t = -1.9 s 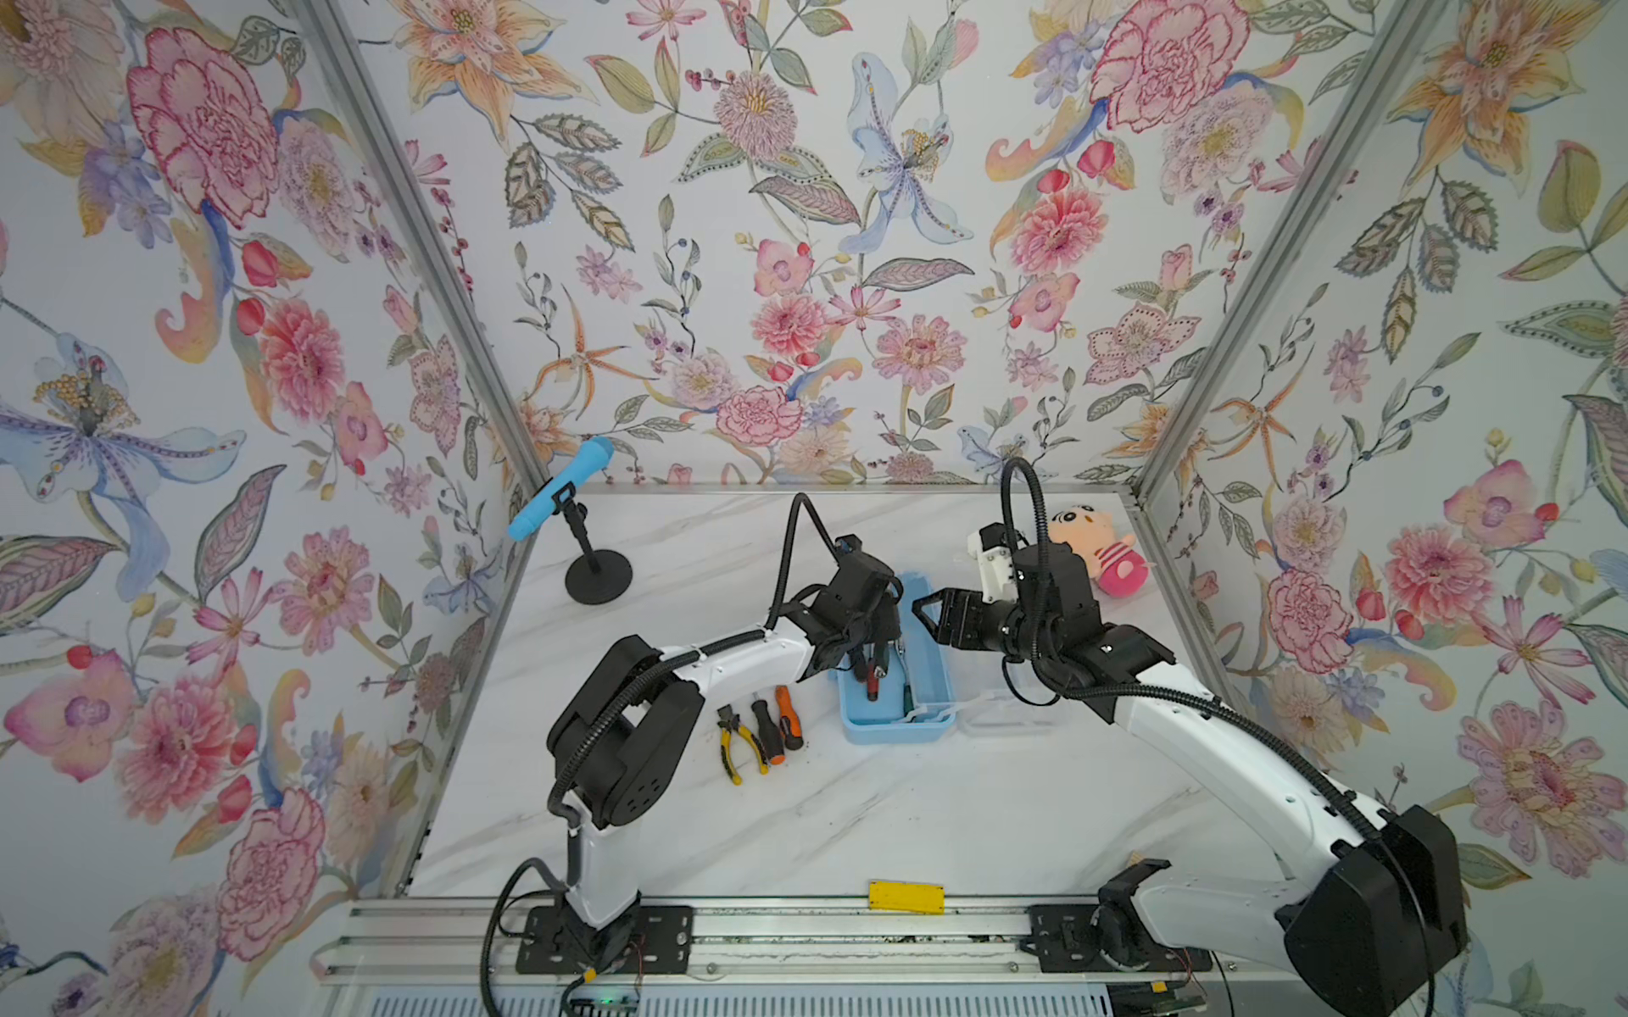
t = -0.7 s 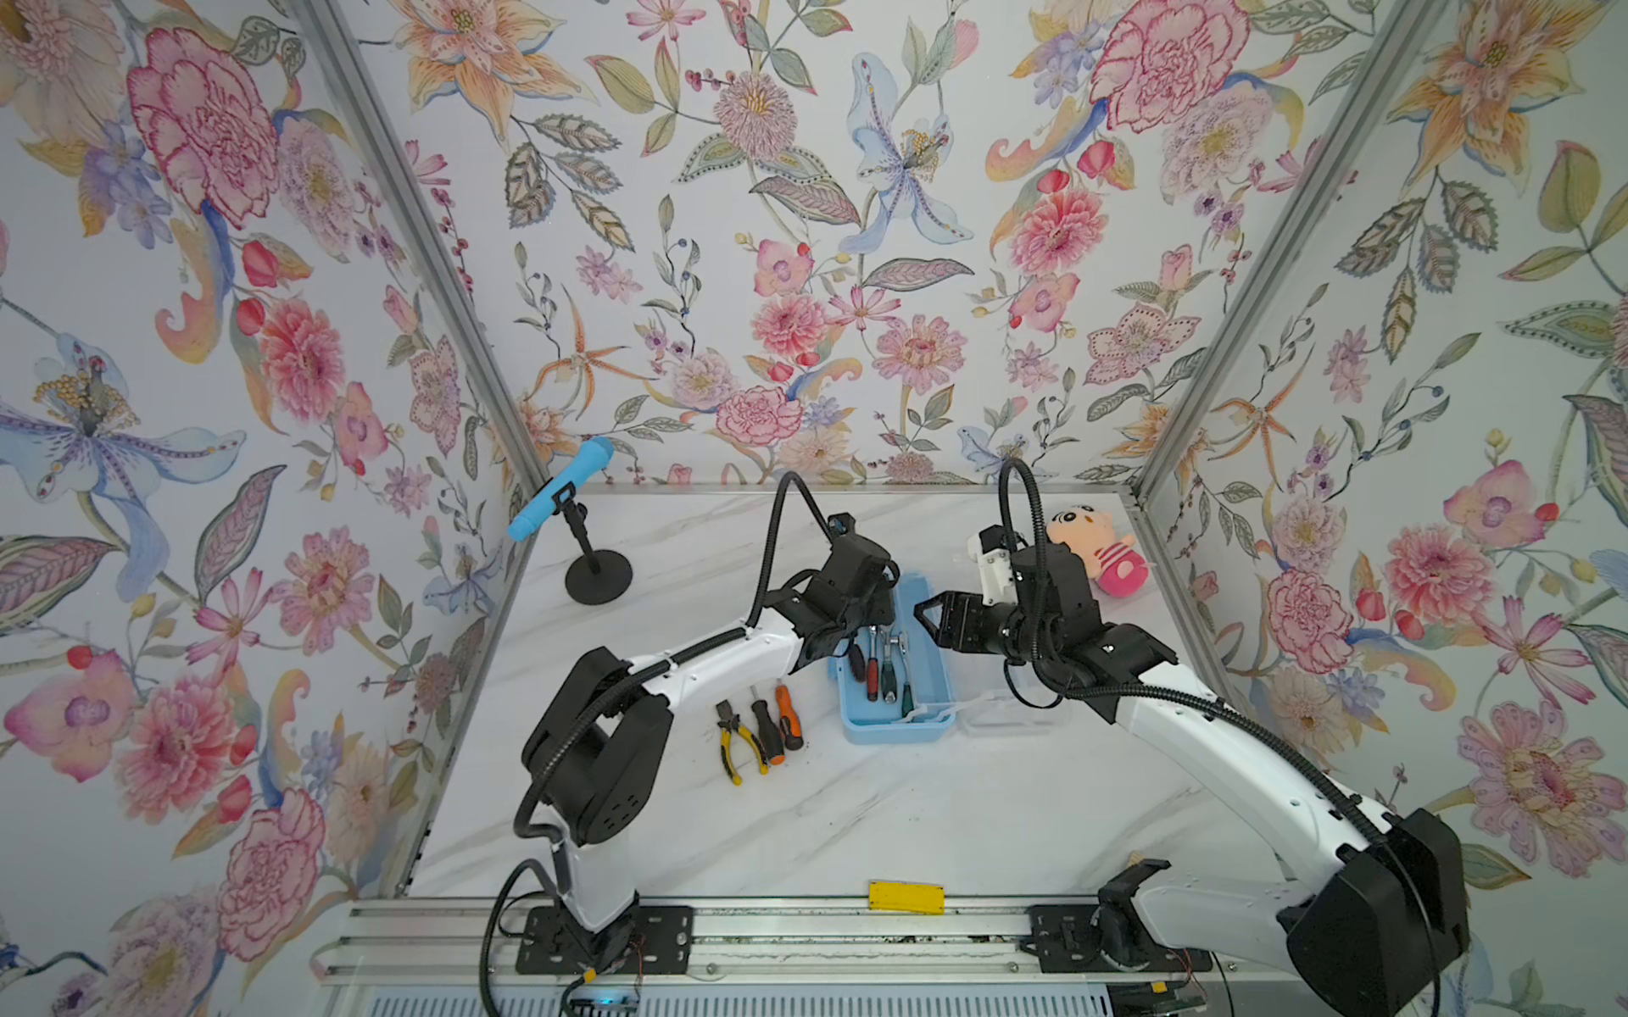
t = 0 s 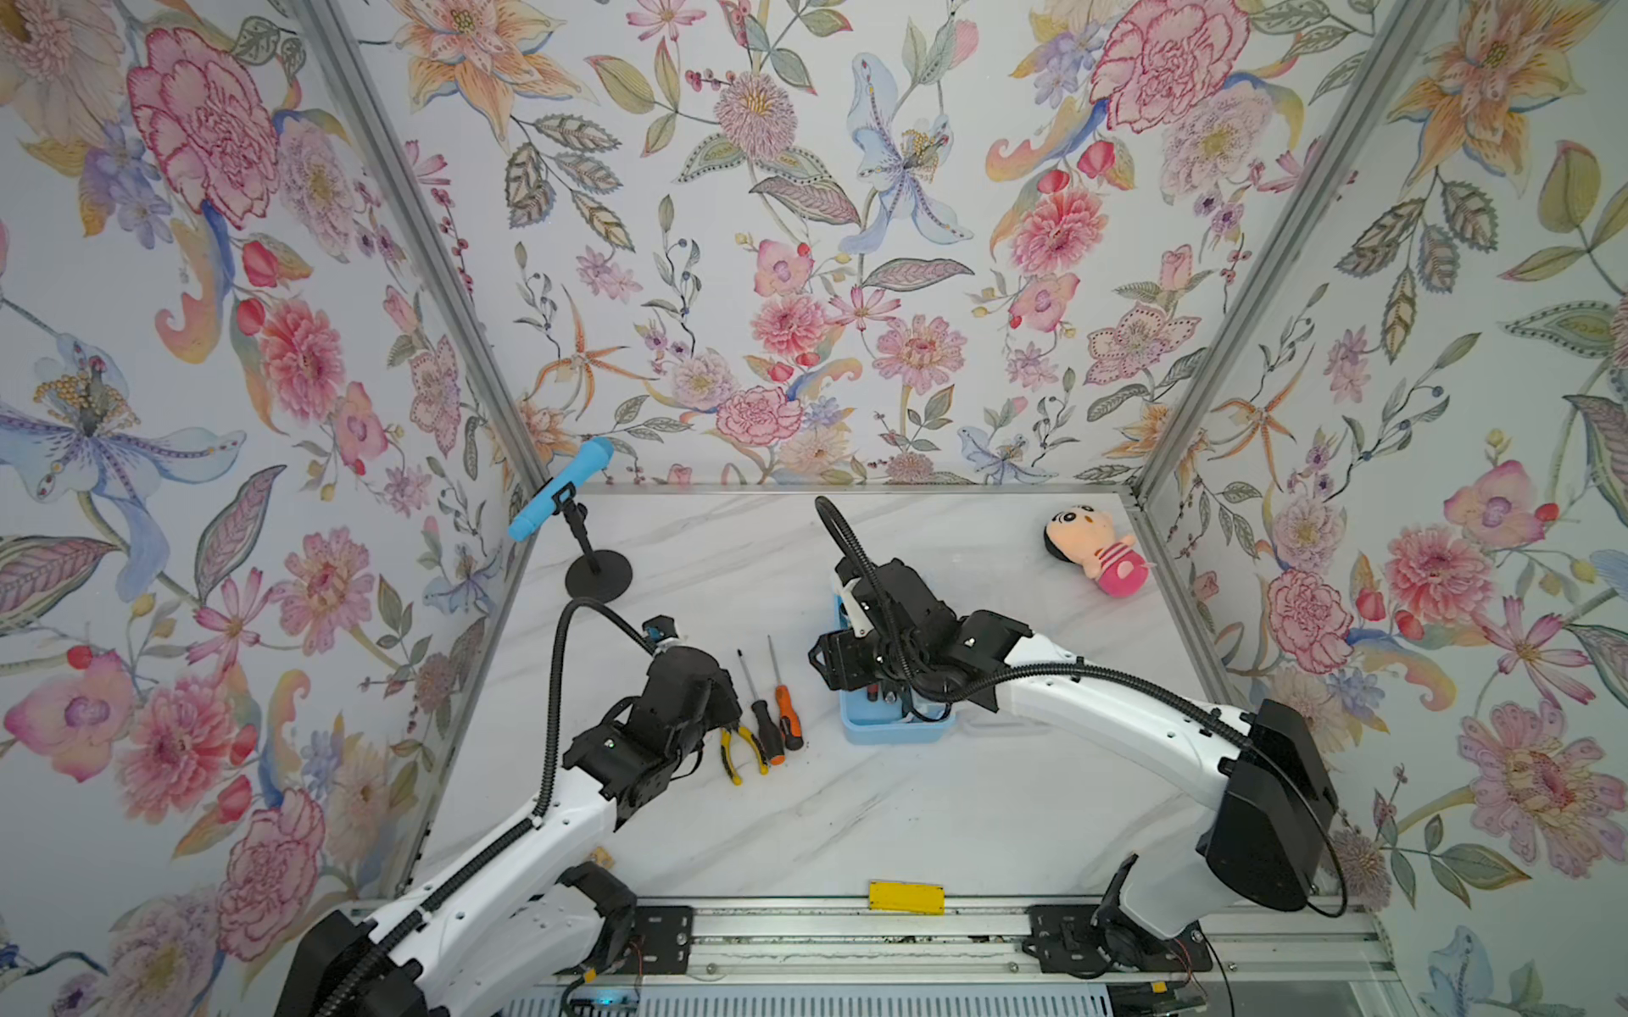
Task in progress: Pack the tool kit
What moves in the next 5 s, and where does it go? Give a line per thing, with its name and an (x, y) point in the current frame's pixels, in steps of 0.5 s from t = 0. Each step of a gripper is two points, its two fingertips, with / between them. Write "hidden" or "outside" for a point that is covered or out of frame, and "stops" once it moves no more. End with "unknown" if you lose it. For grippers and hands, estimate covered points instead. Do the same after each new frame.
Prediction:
yellow-handled pliers: (735, 735) (735, 735) (735, 735) (735, 735) (735, 735) (735, 735) (733, 726) (740, 669) (888, 605) (928, 625) (931, 638)
robot's left gripper: (710, 682)/(727, 675) (691, 744)/(706, 736) (692, 758)/(705, 750) (691, 762)/(704, 754) (691, 759)/(704, 750) (686, 732)/(699, 725) (683, 701)/(695, 695) (678, 643)/(690, 637) (709, 652)/(719, 648) stops
robot's right gripper: (811, 657)/(848, 646) (763, 707)/(795, 690) (734, 735)/(752, 721) (733, 736)/(749, 724) (737, 732)/(751, 720) (737, 741)/(749, 730) (742, 734)/(746, 731) (750, 671)/(754, 668) (895, 609)/(900, 607) (940, 632)/(945, 630) (925, 628)/(954, 617)

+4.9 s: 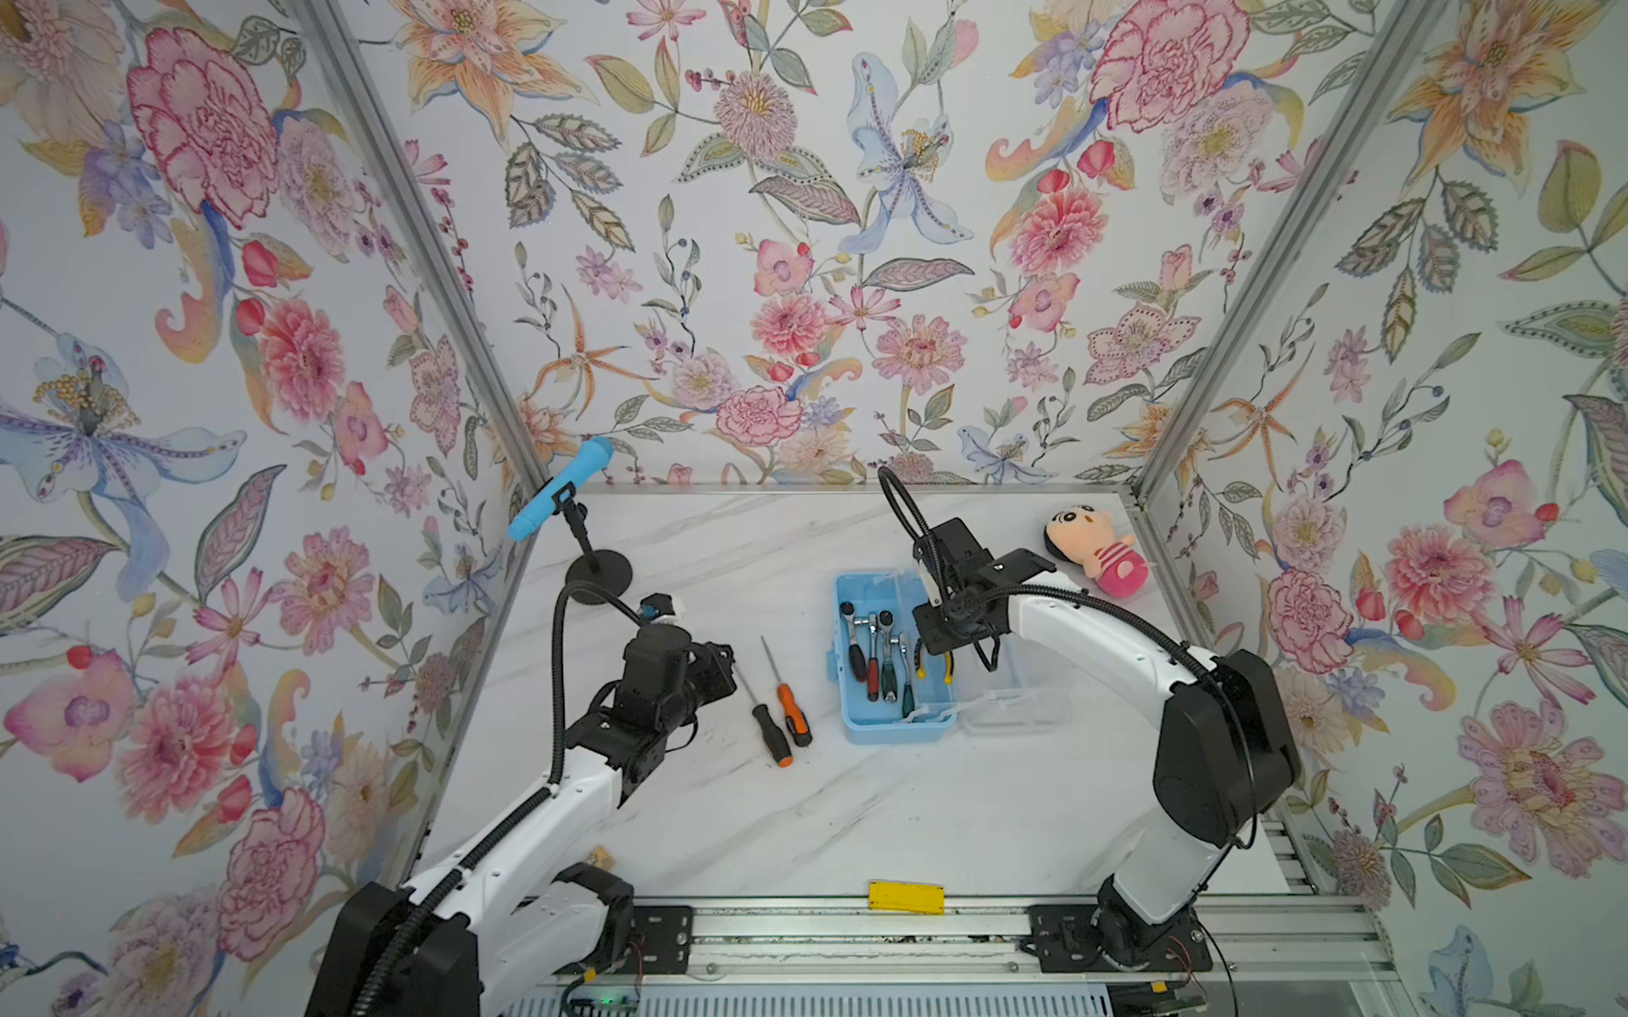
orange-handled screwdriver: (789, 697) (789, 697) (789, 697) (789, 697) (789, 695) (794, 675) (809, 651) (952, 583) (997, 626) stops
robot's left gripper: (720, 654)/(730, 650) (718, 665)/(729, 661) (723, 718)/(740, 712) (718, 730)/(734, 724) (721, 727)/(737, 721) (722, 725)/(737, 719) (735, 688)/(751, 683) (747, 680)/(761, 676) (751, 682)/(764, 678) (750, 681)/(764, 677) (728, 699)/(741, 694)
robot's right gripper: (929, 635)/(952, 627) (839, 607)/(866, 590) (769, 702)/(797, 678) (772, 697)/(794, 681) (776, 700)/(793, 689) (785, 697)/(790, 693) (792, 646)/(800, 642) (945, 586)/(955, 583) (988, 627)/(998, 625) (971, 627)/(1004, 620) (808, 615)/(841, 595)

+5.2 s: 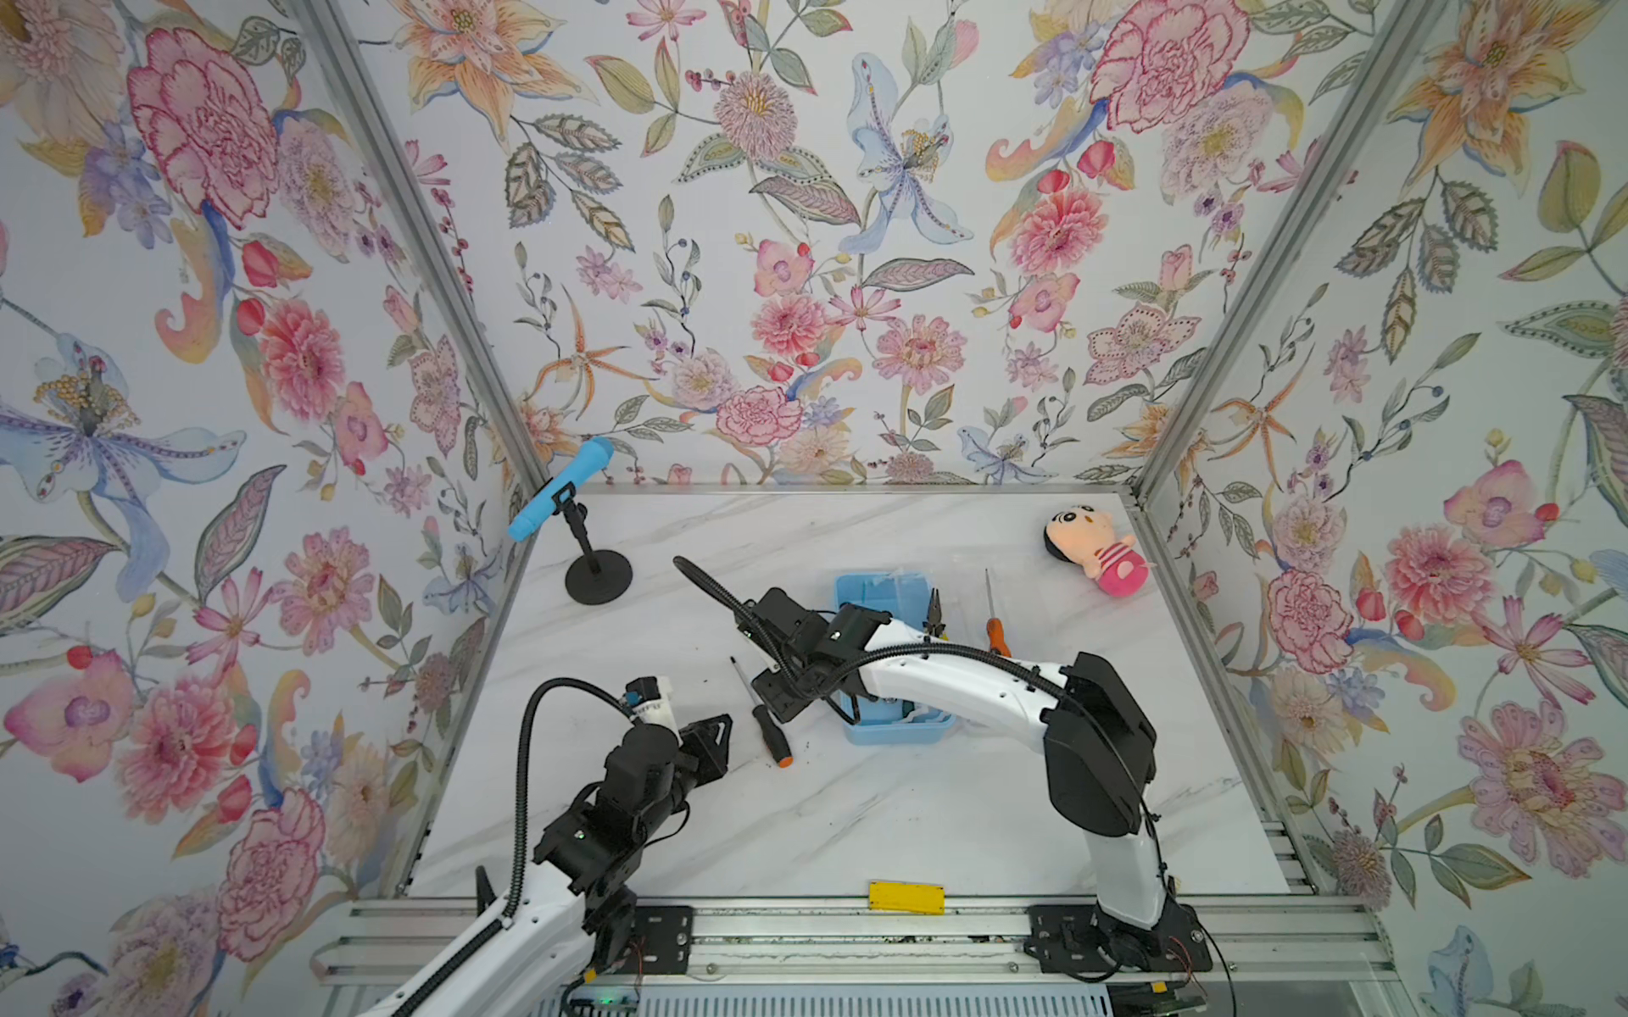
black-handled screwdriver: (763, 717) (763, 717) (764, 715) (786, 678) (846, 574) (977, 596) (1038, 622) stops
robot's left gripper: (717, 724)/(729, 719) (710, 749)/(721, 743) (713, 747)/(724, 741) (719, 723)/(730, 718) (772, 613)/(783, 611) (896, 607)/(906, 607) (922, 623)/(931, 624) (911, 629)/(923, 631) (851, 604)/(866, 605) (778, 650)/(797, 650) (789, 646)/(810, 647)
robot's right gripper: (768, 695)/(796, 672) (745, 730)/(769, 710) (752, 725)/(768, 712) (760, 711)/(770, 703) (833, 577)/(844, 573) (992, 597)/(1005, 595) (1032, 622)/(1045, 620) (1033, 624)/(1046, 623) (1038, 609)/(1067, 610) (1075, 662)/(1108, 680) (1069, 704)/(1095, 725)

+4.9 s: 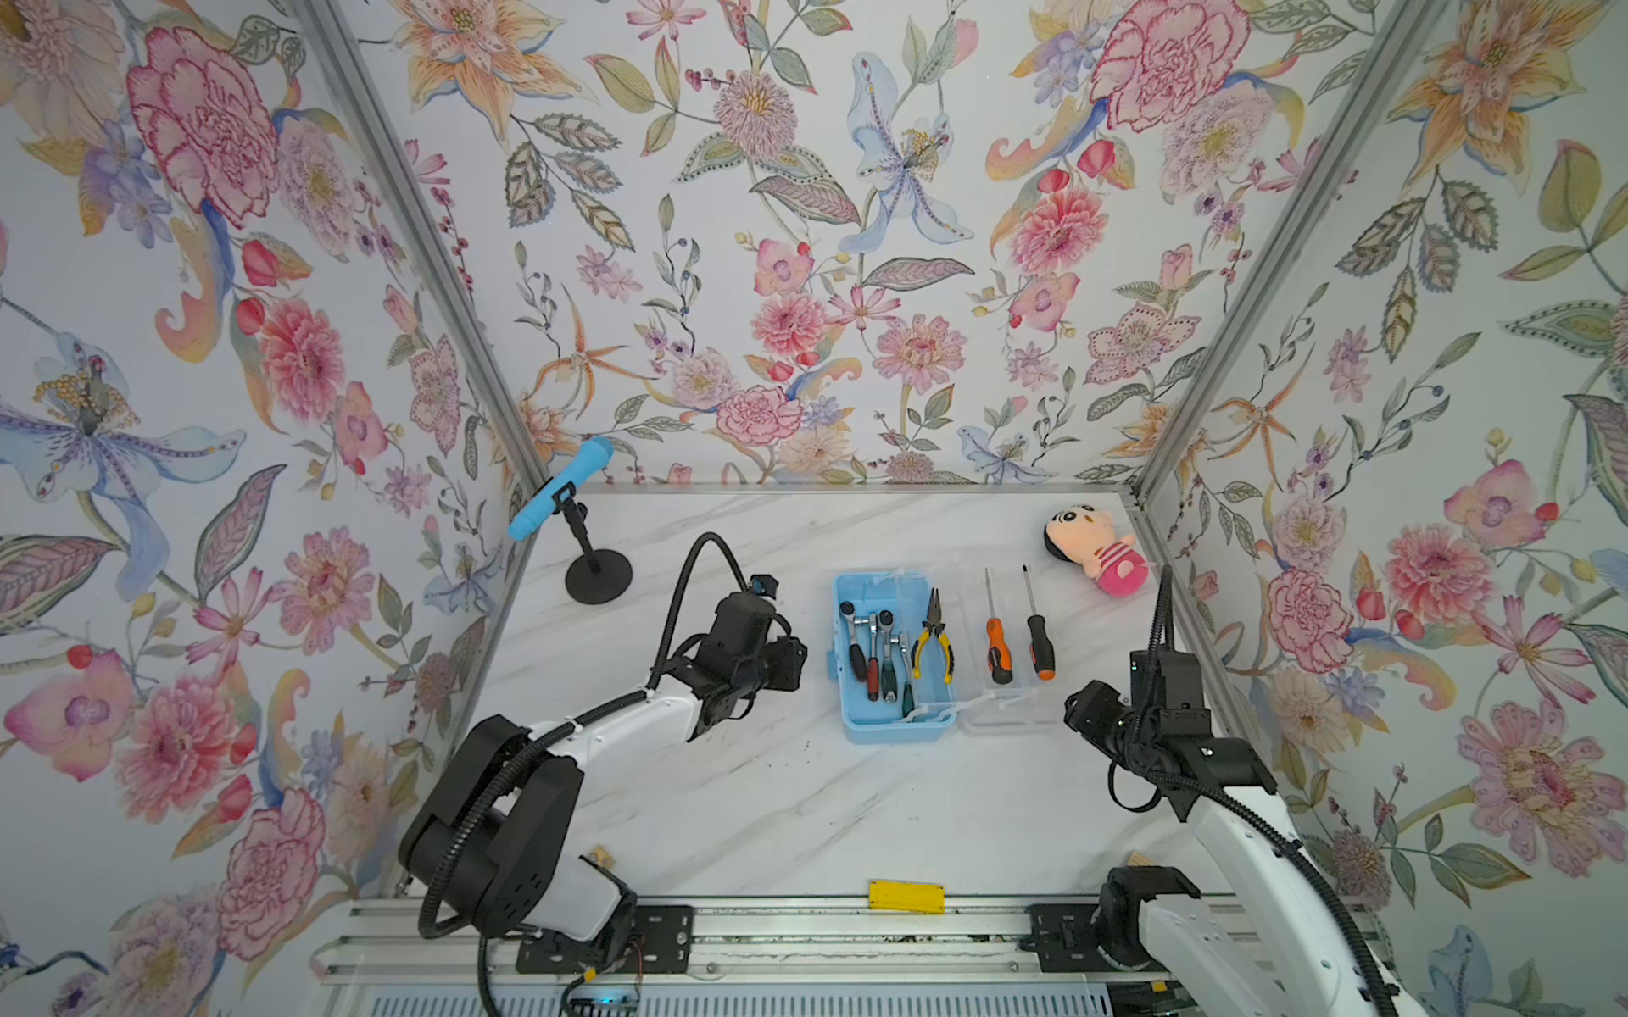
yellow-handled pliers: (931, 638) (931, 638) (931, 638) (931, 638) (931, 638) (913, 632) (885, 631) (870, 633) hidden hidden hidden
orange-handled screwdriver: (997, 631) (997, 631) (997, 631) (997, 630) (995, 628) (964, 621) (920, 616) (893, 618) hidden hidden hidden
black-handled screwdriver: (1038, 628) (1038, 628) (1038, 628) (1038, 628) (1038, 628) (1007, 620) (961, 614) (936, 615) hidden hidden hidden
blue toolbox with clear lid: (944, 651) (944, 651) (944, 651) (944, 651) (944, 649) (931, 645) (912, 641) (898, 641) stops
robot's left gripper: (785, 651)/(805, 652) (808, 633)/(827, 634) (820, 630)/(838, 630) (833, 623)/(847, 622) (837, 623)/(846, 622) (836, 619)/(843, 618) (834, 617)/(842, 616) (835, 618)/(847, 616) (840, 610)/(853, 609) (818, 601)/(835, 599) (796, 656)/(815, 657)
robot's right gripper: (1069, 701)/(1097, 723) (1062, 714)/(1079, 727) (1060, 709)/(1072, 719) (1060, 712)/(1067, 718) (1060, 709)/(1063, 712) (1058, 676)/(1062, 678) (999, 642)/(1003, 642) (935, 640)/(939, 640) (902, 666)/(902, 666) (895, 651)/(897, 650) (907, 616)/(919, 619)

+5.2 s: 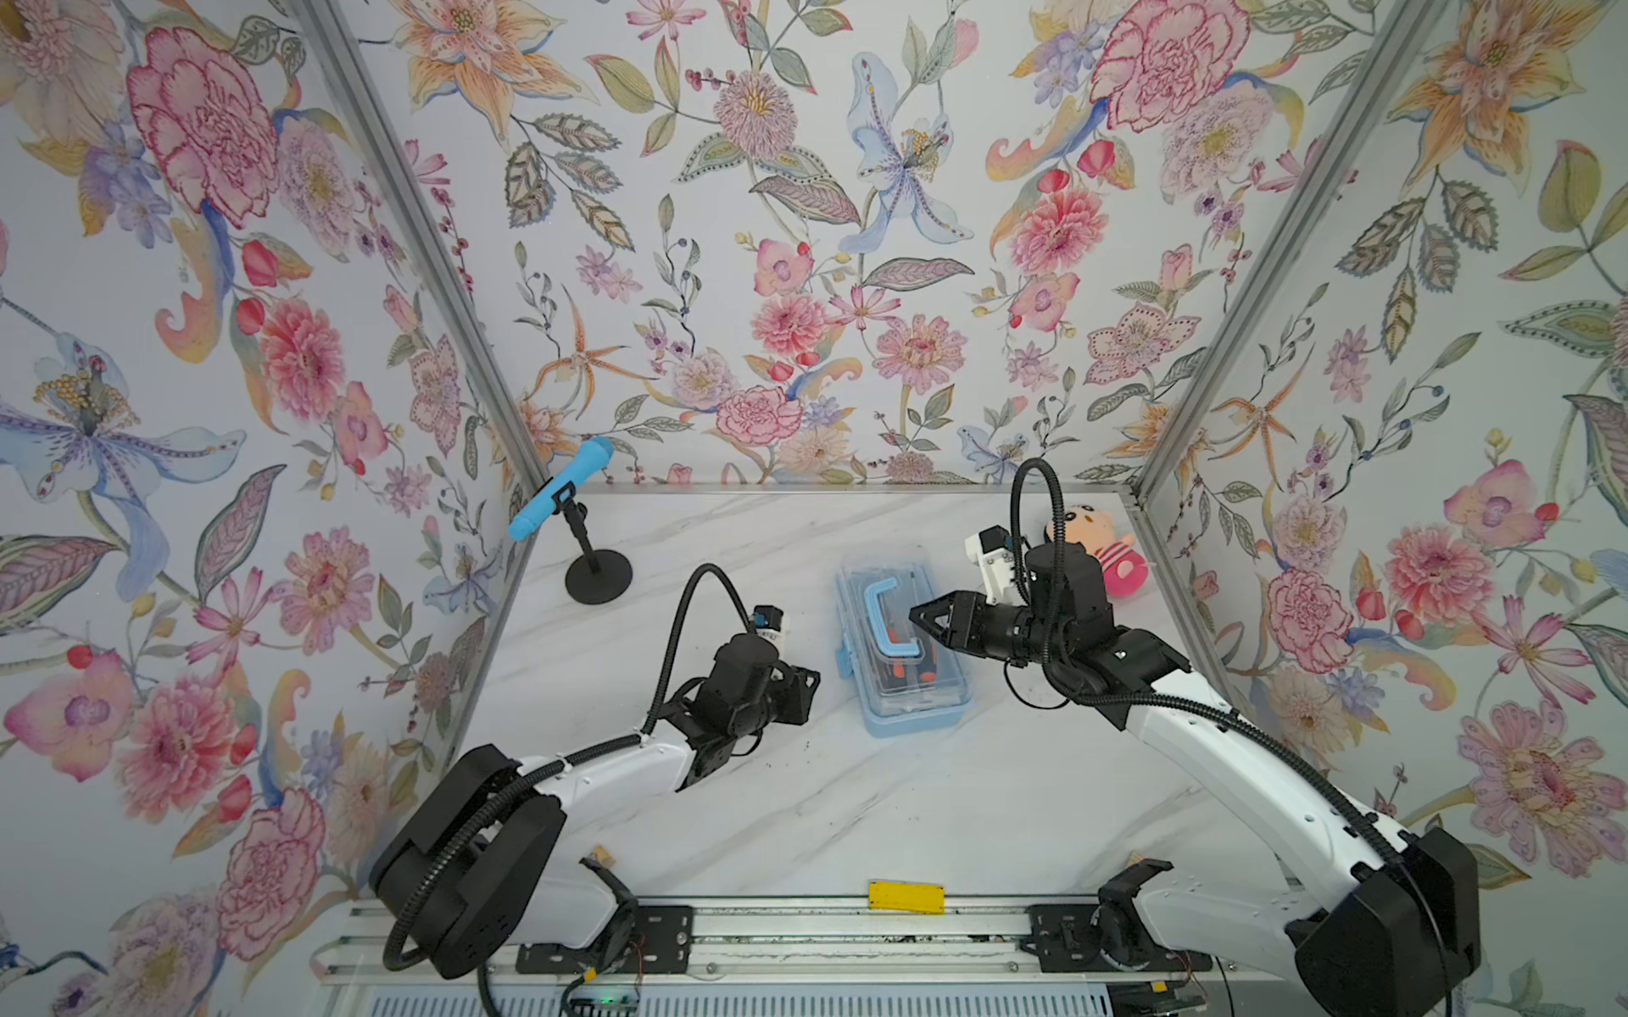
robot's left gripper: (801, 677)/(819, 678) (807, 692)/(828, 694) (822, 686)/(841, 688) (827, 682)/(846, 684) (838, 690)/(858, 692) (837, 680)/(855, 682) (835, 672)/(852, 673) (830, 668)/(848, 671) (819, 661)/(837, 664) (812, 648)/(829, 649) (804, 661)/(825, 664)
robot's right gripper: (911, 614)/(922, 617) (905, 625)/(923, 629) (906, 630)/(926, 633) (905, 632)/(925, 635) (905, 632)/(927, 635) (906, 632)/(927, 635) (906, 633)/(927, 635) (906, 633)/(926, 635) (899, 642)/(920, 644) stops

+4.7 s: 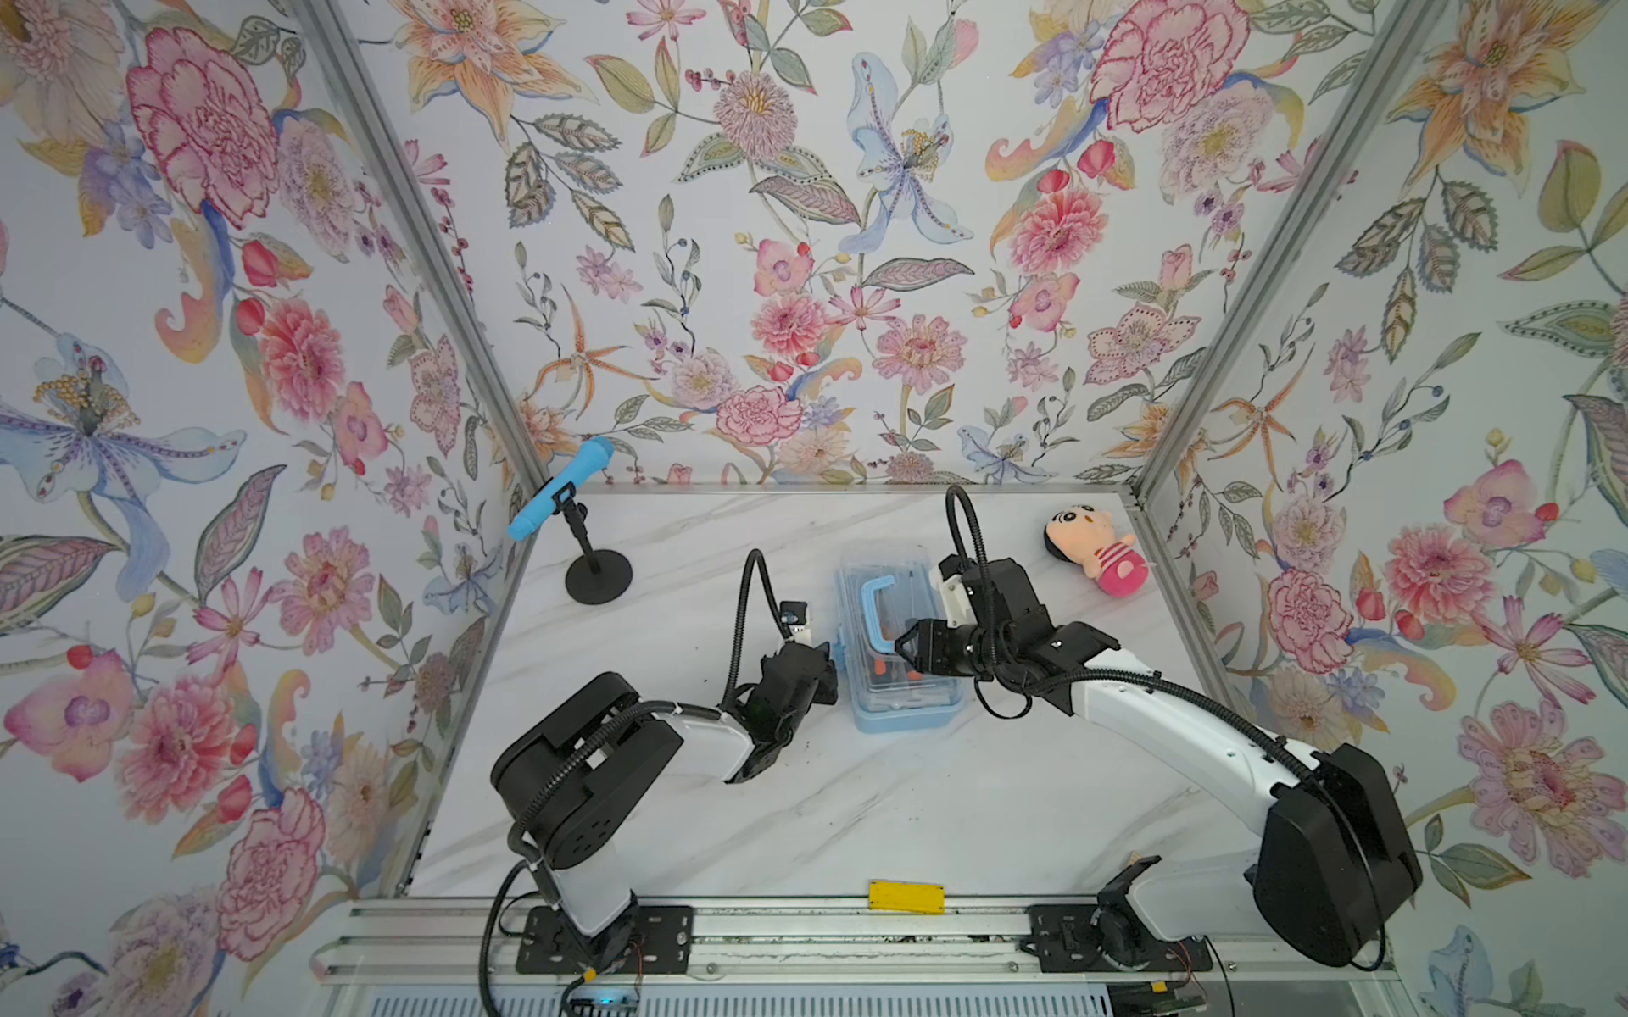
robot's left gripper: (809, 644)/(826, 646) (803, 678)/(832, 685) (824, 668)/(852, 676) (826, 663)/(853, 668) (825, 656)/(852, 660) (819, 656)/(846, 661) (805, 640)/(833, 643) (806, 637)/(834, 640) (812, 627)/(841, 630) (817, 625)/(844, 625) (823, 620)/(848, 619)

